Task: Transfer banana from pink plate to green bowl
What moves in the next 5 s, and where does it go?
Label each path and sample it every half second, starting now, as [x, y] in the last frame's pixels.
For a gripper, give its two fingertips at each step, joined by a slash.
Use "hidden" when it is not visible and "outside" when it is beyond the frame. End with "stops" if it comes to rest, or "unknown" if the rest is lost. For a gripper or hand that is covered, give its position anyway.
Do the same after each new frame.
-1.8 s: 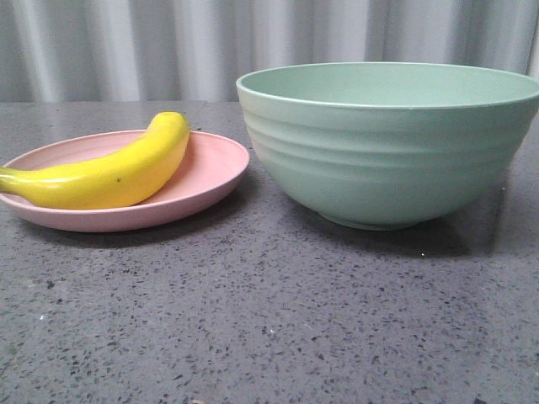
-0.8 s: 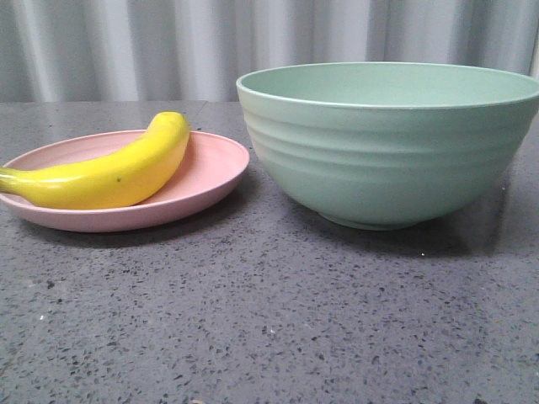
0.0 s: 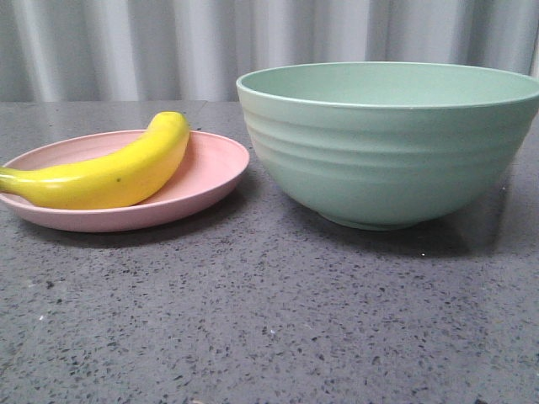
yellow banana: [109, 171] [109, 171] [109, 171] [109, 171] [109, 171] [109, 171] [109, 171] [109, 171] [109, 171] [119, 143] [135, 98]
left black gripper: outside outside outside outside outside outside outside outside [125, 198]/[101, 171] [142, 164]/[117, 140] [170, 109]/[145, 88]

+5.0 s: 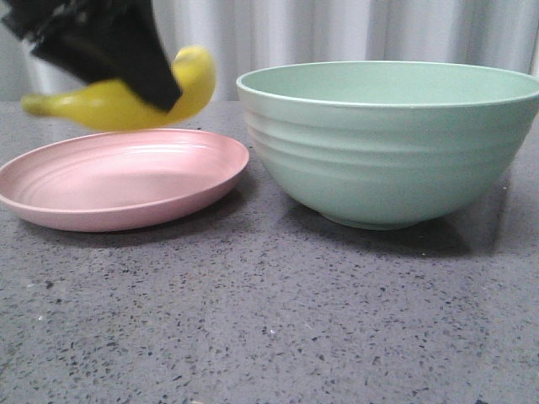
yellow banana: [135, 98] [213, 30] [269, 13] [303, 26] [310, 24] [390, 49] [421, 68] [396, 97] [389, 104] stops
left black gripper: [170, 109]/[145, 88] outside outside [361, 17]/[324, 5] outside outside outside outside outside outside outside
right black gripper: outside outside outside [394, 31]/[387, 1] [403, 8]/[387, 0] outside [451, 8]/[425, 0] [447, 7]/[429, 0] outside outside outside

